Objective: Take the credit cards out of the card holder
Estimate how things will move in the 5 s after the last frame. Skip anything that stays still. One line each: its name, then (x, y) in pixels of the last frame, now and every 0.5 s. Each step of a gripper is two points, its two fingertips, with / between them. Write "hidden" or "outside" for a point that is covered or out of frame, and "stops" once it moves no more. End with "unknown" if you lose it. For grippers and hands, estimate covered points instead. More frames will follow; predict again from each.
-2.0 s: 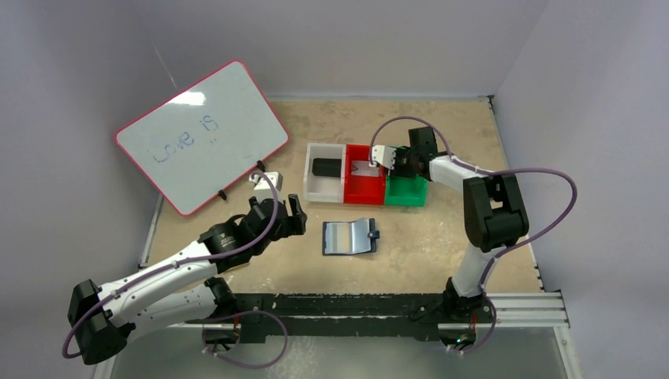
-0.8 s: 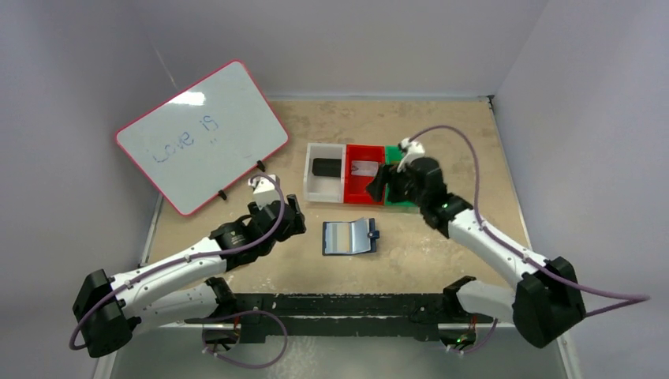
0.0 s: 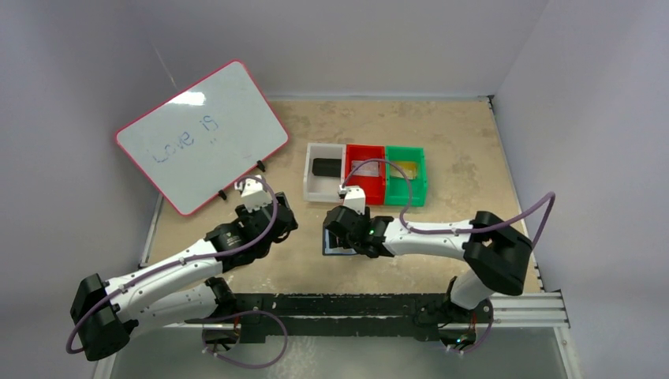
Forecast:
robot's left gripper: (266, 220)/(291, 212) (267, 220)/(291, 212) (277, 223)/(301, 217) (284, 223)/(307, 218) (274, 219)/(297, 213) (274, 220)/(297, 213) (280, 222)/(303, 216) (313, 227)/(334, 226) (337, 228)/(355, 225) (341, 231)/(357, 226) (344, 233)/(360, 228)
robot's right gripper: (333, 236)/(354, 233) (334, 237)/(347, 236) (338, 239)/(338, 239) (334, 237)/(345, 237) (323, 238)/(341, 236) (329, 238)/(340, 236) (336, 238)/(337, 238) (344, 237)/(346, 238) (344, 238)/(346, 239) (344, 239)/(348, 240) (348, 238)/(354, 241)

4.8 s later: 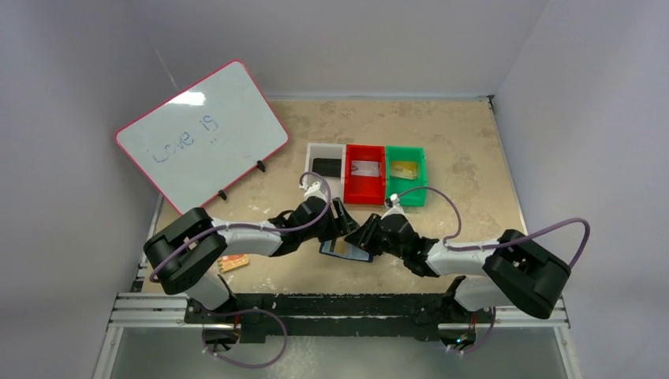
robot's left gripper: (343, 231)/(358, 227) (357, 234)/(371, 231) (363, 244)/(377, 243) (350, 235)/(365, 234) (329, 225)/(345, 223) (321, 230)/(337, 229) (326, 238)/(338, 239) stops
robot's right gripper: (346, 238)/(350, 240) (361, 238)/(370, 243) (380, 234)/(385, 238) (369, 235)/(373, 237) (350, 229)/(356, 231) (346, 238)/(351, 241) (344, 239)/(347, 241) (346, 240)/(346, 240) (348, 239)/(348, 239) (352, 239)/(353, 239) (353, 239)/(356, 241)

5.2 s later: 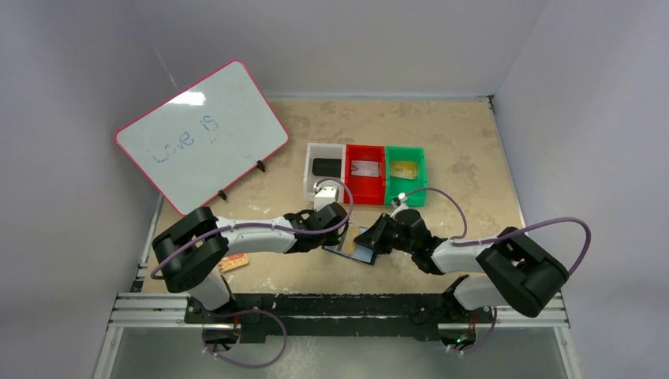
robot's right gripper: (355, 239)/(356, 240) (354, 240)/(354, 240) (357, 244)/(357, 244) (342, 242)/(342, 242) (345, 241)/(345, 241) (353, 239)/(353, 239) (355, 241)/(356, 241) (347, 239)/(348, 240) stops

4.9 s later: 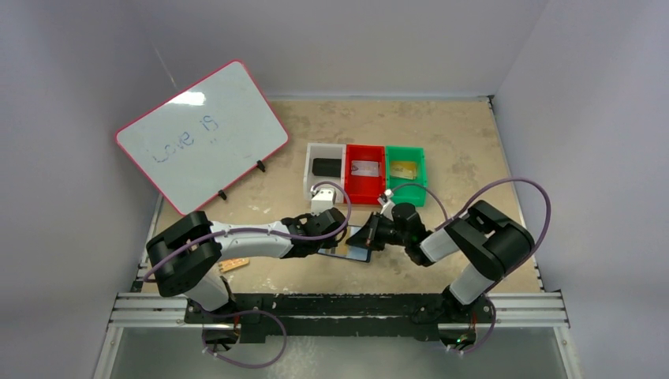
gold card with black stripe: (341, 242) (348, 240) (348, 240) (348, 240) (349, 240) (350, 239) (352, 238) (356, 237) (371, 212) (384, 192) hidden
robot's left gripper: (328, 235)/(330, 235) (328, 235)/(330, 235) (325, 233)/(333, 233) (335, 242)/(341, 242) (334, 241)/(337, 241) (335, 241)/(336, 241) (334, 240)/(336, 240) (334, 240)/(335, 240) (331, 238)/(334, 238) (310, 223)/(328, 224) (290, 222)/(315, 222)
robot's right gripper: (346, 240)/(346, 240) (353, 241)/(353, 241) (354, 241)/(354, 241) (354, 241)/(354, 241) (356, 239)/(356, 239) (352, 235)/(353, 236) (352, 236)/(352, 236) (360, 234)/(360, 234) (370, 226)/(370, 226) (391, 184)/(391, 184) (407, 168)/(407, 168)

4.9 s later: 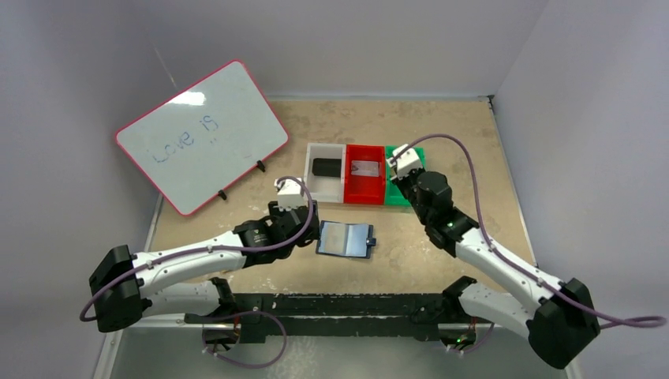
robot's left gripper: (293, 221)/(317, 221) (284, 223)/(310, 222) (275, 224)/(302, 222) (271, 223)/(298, 221) stops
robot's right gripper: (404, 167)/(404, 167) (417, 162)/(417, 162) (408, 160)/(408, 160) (406, 166)/(406, 166) (401, 162)/(401, 162) (400, 170)/(403, 163) (400, 166)/(404, 158) (402, 158)/(403, 157) (399, 186)/(399, 186) (401, 179)/(401, 179) (406, 178)/(406, 178)

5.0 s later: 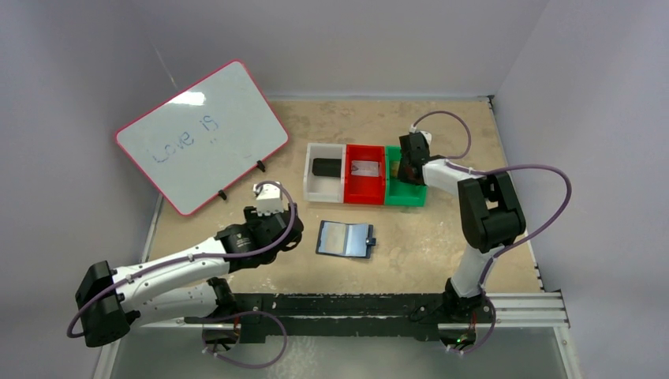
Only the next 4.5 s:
robot's left gripper: (267, 225)/(294, 223) (270, 223)/(297, 221) (265, 220)/(291, 214) (251, 222)/(277, 212) (251, 224)/(277, 214) (259, 225)/(285, 217) (279, 226)/(302, 222) (264, 221)/(287, 213) (262, 222)/(286, 215) (269, 223)/(292, 217)
robot's right gripper: (406, 178)/(406, 178) (404, 161)/(411, 162) (346, 216)/(361, 216) (327, 232)/(346, 231) (329, 233)/(342, 233) (333, 233)/(333, 233) (333, 231)/(339, 231) (322, 233)/(341, 231) (326, 234)/(341, 233) (334, 234)/(338, 234)

